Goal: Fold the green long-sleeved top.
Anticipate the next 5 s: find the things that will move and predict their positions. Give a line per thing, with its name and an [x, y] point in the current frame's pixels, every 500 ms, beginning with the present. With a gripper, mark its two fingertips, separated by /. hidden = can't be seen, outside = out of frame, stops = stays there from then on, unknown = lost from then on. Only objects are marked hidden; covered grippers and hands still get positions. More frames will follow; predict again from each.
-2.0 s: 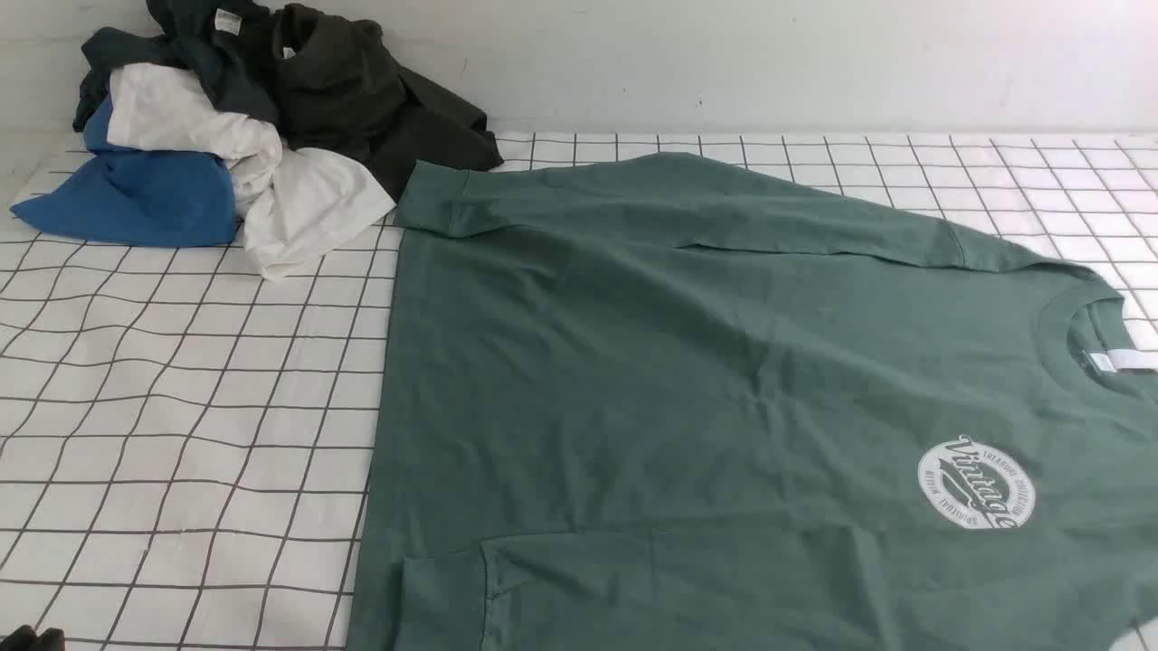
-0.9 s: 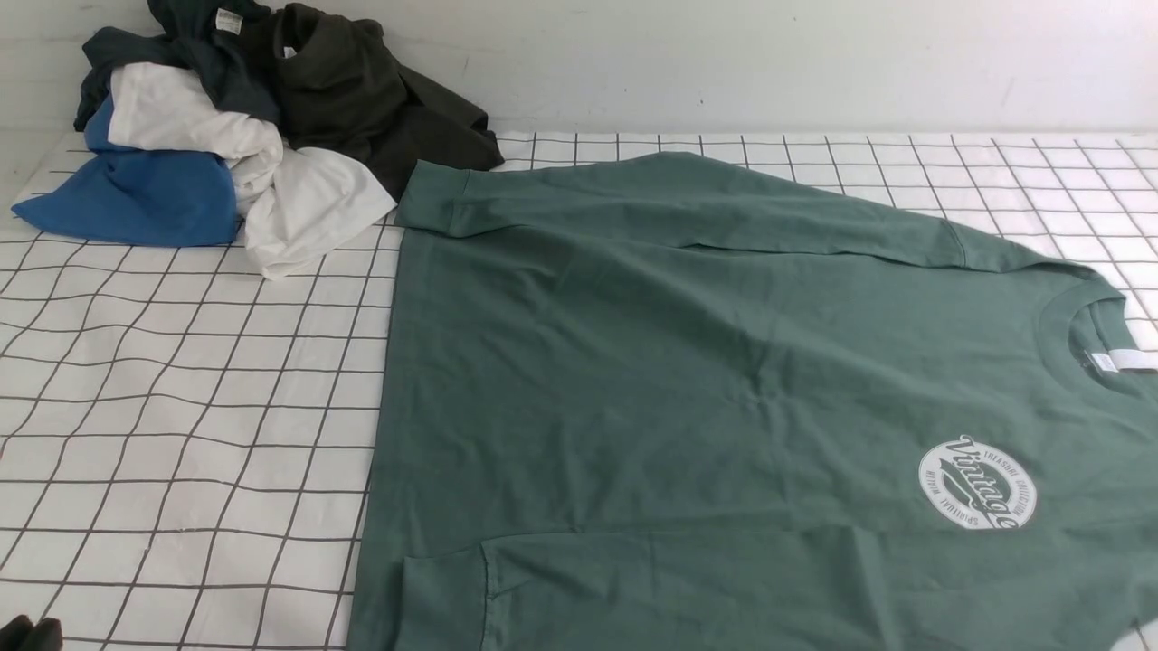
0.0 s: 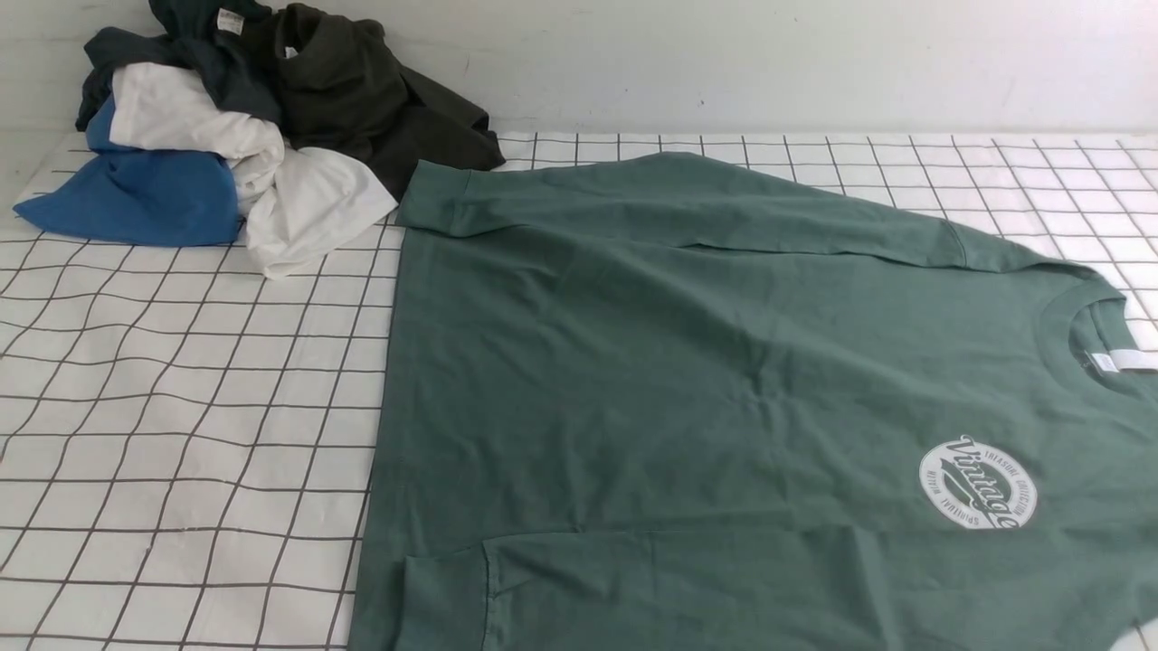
green long-sleeved top: [738, 427] [738, 427] [738, 427] [738, 427] [720, 412] [717, 412] [717, 413] [717, 413] [717, 414] [717, 417] [717, 424]
robot's left gripper: outside [232, 457]/[232, 457] [388, 566]/[429, 577] [425, 576]/[429, 577] [440, 242]/[442, 243] [406, 229]/[437, 240] [380, 188]/[417, 189] [407, 221]/[414, 221] [409, 192]/[409, 192] [439, 131]/[440, 131] [386, 415]/[387, 415]
robot's right gripper: outside outside [1027, 473]/[1028, 473] [1024, 464]/[1025, 464] [1023, 461]/[1024, 461] [1010, 460]/[1011, 460] [931, 515]/[932, 515] [912, 522]/[912, 522] [911, 522]/[911, 522] [920, 529]/[921, 528] [934, 491]/[934, 490]

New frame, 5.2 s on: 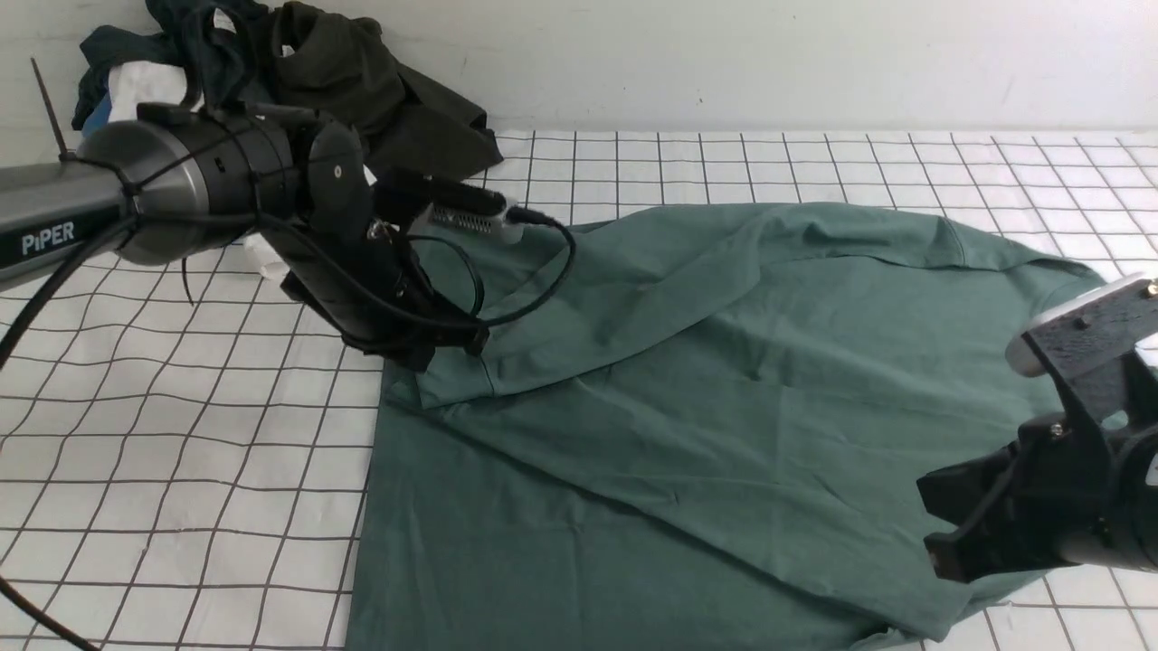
green long-sleeved top: [717, 427] [717, 427] [717, 427] [717, 429] [717, 432] [717, 432] [718, 428] [720, 413] [711, 425] [706, 432] [709, 389]
robot's left gripper: [419, 369]/[420, 370] [415, 357]/[449, 368] [438, 377]/[442, 378] [421, 229]/[422, 229] [408, 433]/[422, 438] [386, 580]/[424, 623] outside [246, 481]/[247, 482] [212, 473]/[213, 475] [229, 477]/[230, 479] [262, 334]/[264, 335]
robot's right gripper: [933, 491]/[934, 491] [931, 493]/[932, 493] [926, 493]/[927, 493] [929, 493]/[930, 493] [930, 493]/[930, 493] [930, 496]/[930, 496] [930, 509]/[931, 509] [1014, 602]/[1018, 589] [982, 645]/[991, 580] [958, 626]/[958, 603] [1071, 391]/[1072, 388]

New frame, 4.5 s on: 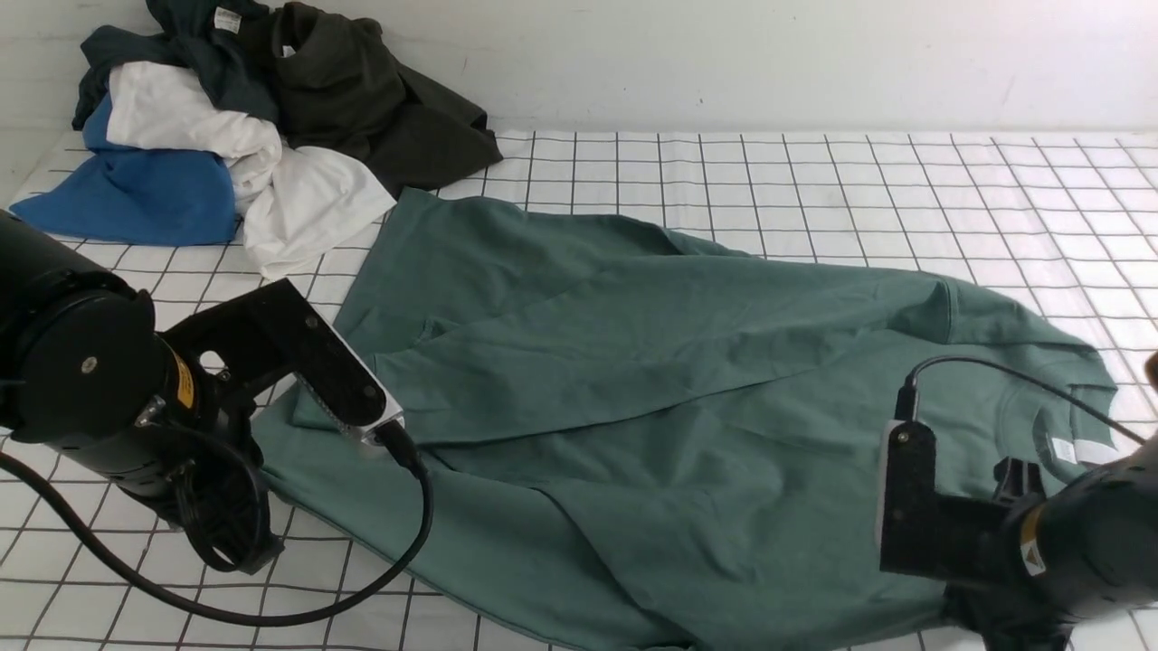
green long-sleeved top: [706, 432] [709, 386] [712, 341] [713, 335] [712, 333] [711, 329] [709, 325] [709, 325] [709, 325] [709, 322] [719, 317]
robot's left gripper: [228, 478]/[229, 480] [268, 319]/[270, 320] [403, 186]/[407, 188] [338, 148]/[386, 166] [495, 256]/[495, 256] [537, 298]/[537, 298] [507, 311]/[507, 311] [379, 196]/[379, 196] [359, 381]/[359, 381] [219, 106]/[219, 106] outside
robot's right gripper: [960, 622]/[960, 602] [1069, 377]/[1070, 374] [953, 237]/[957, 231] [999, 225]/[1024, 205] [765, 341]/[765, 341] [778, 184]/[778, 184] [935, 278]/[935, 278] outside [1079, 355]/[1132, 370] [1067, 394]/[1097, 407] outside

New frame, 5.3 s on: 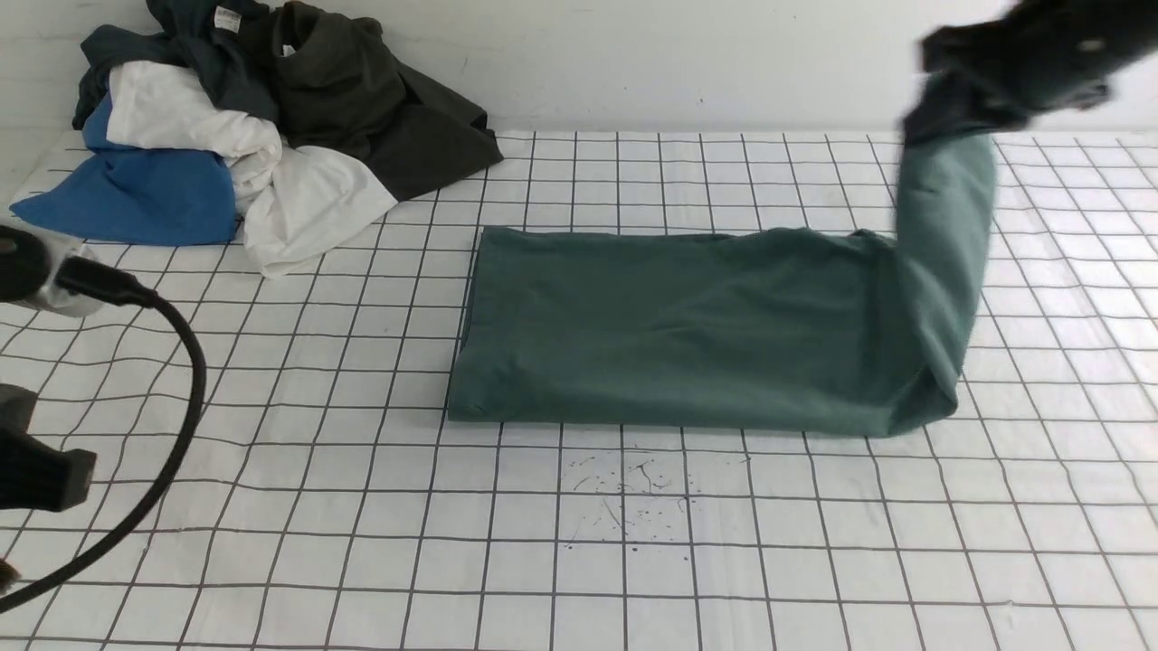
green long-sleeved top: [731, 318] [633, 331] stops
robot's left gripper: [4, 402]/[4, 402] [25, 392]/[25, 392] [39, 387]/[39, 387] [11, 365]/[11, 365] outside outside outside outside outside outside outside
robot's right gripper: [896, 134]/[900, 135] [451, 342]/[455, 341] [443, 221]/[483, 213] [457, 342]/[460, 341] outside outside outside outside outside stops

